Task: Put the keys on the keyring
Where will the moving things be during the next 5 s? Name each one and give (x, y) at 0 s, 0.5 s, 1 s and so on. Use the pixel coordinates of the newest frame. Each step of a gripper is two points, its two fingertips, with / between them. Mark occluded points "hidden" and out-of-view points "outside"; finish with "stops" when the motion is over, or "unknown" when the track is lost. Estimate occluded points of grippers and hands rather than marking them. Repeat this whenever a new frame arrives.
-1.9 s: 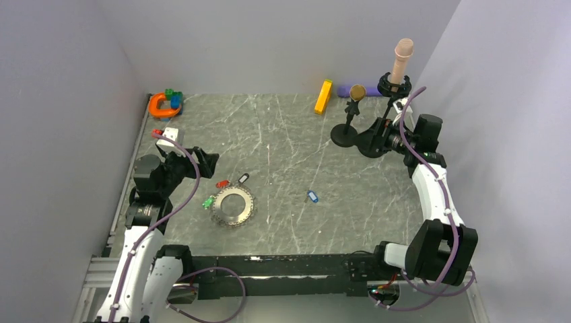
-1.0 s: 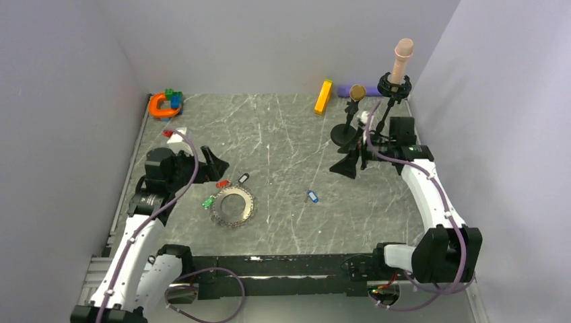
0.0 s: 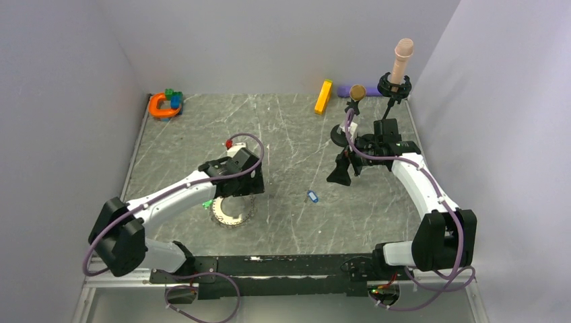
large metal keyring disc with tagged keys: (233, 206) (233, 206) (233, 206) (233, 206) (233, 206) (232, 206) (233, 205) (235, 204) (238, 202) (255, 195) (266, 191)
robot's left gripper: (233, 192)/(259, 189) (238, 192)/(258, 189) (243, 192)/(252, 191) (243, 192)/(249, 192) (245, 191)/(250, 191) (246, 192)/(250, 191) (247, 190)/(251, 190) (249, 189)/(250, 189) (249, 187)/(249, 187) (256, 179)/(256, 179) (270, 178)/(270, 178)
robot's right gripper: (327, 179)/(335, 162) (327, 179)/(335, 162) (326, 180)/(335, 163) (326, 180)/(335, 163) (326, 180)/(335, 163) (326, 180)/(335, 163) (326, 180)/(335, 163) (326, 180)/(335, 163) (326, 180)/(334, 163) (314, 201)/(312, 178) (294, 188)/(287, 165)

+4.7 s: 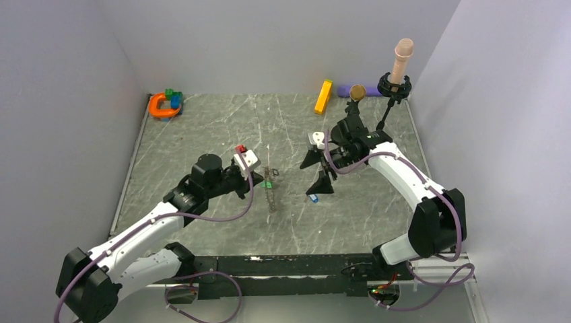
large metal keyring disc with tagged keys: (269, 189) (263, 192) (257, 194) (249, 200) (238, 212) (238, 215) stops
robot's left gripper: (263, 178)/(263, 178) (274, 181)/(274, 181) (258, 186)/(258, 186) (249, 185)/(249, 185) (243, 192)/(243, 192) (241, 194)/(245, 195) (234, 180)/(249, 186) (251, 181)/(263, 192) (265, 182)/(273, 196) (260, 178)/(270, 194) (257, 182)/(267, 197)
robot's right gripper: (306, 193)/(300, 169) (286, 193)/(279, 173) (301, 194)/(299, 175) (308, 206)/(307, 188) (304, 201)/(304, 189) (306, 195)/(306, 191) (305, 191)/(305, 191) (306, 190)/(306, 190) (300, 181)/(300, 180) (305, 193)/(309, 184) (306, 193)/(309, 188)

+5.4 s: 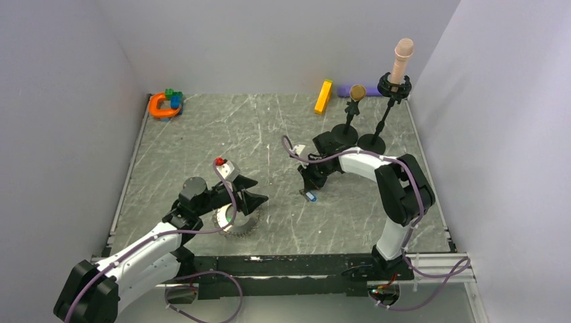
key with blue tag: (310, 195) (305, 189) (300, 183) (295, 180) (290, 180) (289, 180) (289, 182) stops
robot's left gripper: (257, 182)/(267, 197) (265, 175)/(272, 193) (264, 149)/(273, 173) (279, 168)/(281, 184) (285, 176)/(286, 188) (285, 174)/(287, 185) (288, 176)/(290, 185) stops
robot's right gripper: (306, 190)/(306, 190) (300, 169)/(300, 169) (300, 148)/(300, 148) (297, 177)/(297, 177) (291, 177)/(291, 177) stops

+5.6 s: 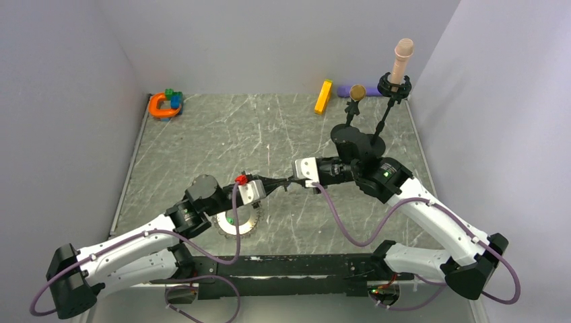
robot's left gripper: (286, 180)/(286, 180) (283, 180)/(283, 180) (283, 180)/(283, 180) (286, 180)/(286, 180) (288, 180)/(288, 180) (288, 182)/(288, 182) (261, 168)/(271, 187) (274, 178)/(276, 186) (278, 180)/(280, 189) (280, 180)/(282, 188) (283, 185)/(283, 185)

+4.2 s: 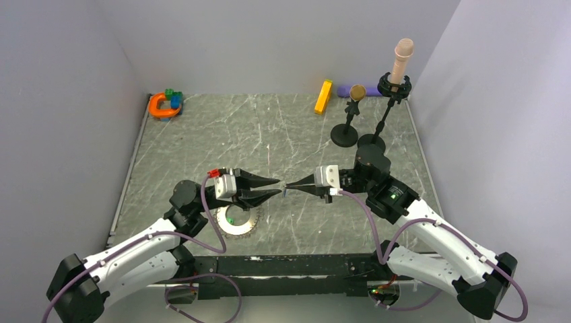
robot's left gripper: (279, 181)/(281, 189) (282, 180)/(283, 187) (283, 185)/(283, 185) (281, 175)/(281, 175) (281, 184)/(281, 184) stops

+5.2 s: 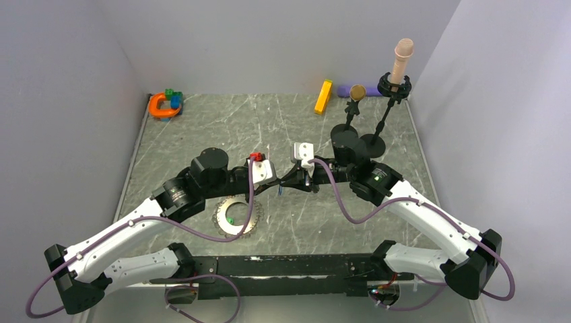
robot's left gripper: (280, 181)/(280, 181) (280, 182)/(280, 182) (259, 169)/(270, 192) (264, 183)/(268, 195) (275, 186)/(276, 195) (279, 189)/(280, 193) (281, 190)/(281, 190) (279, 184)/(279, 184) (275, 192)/(275, 192) stops

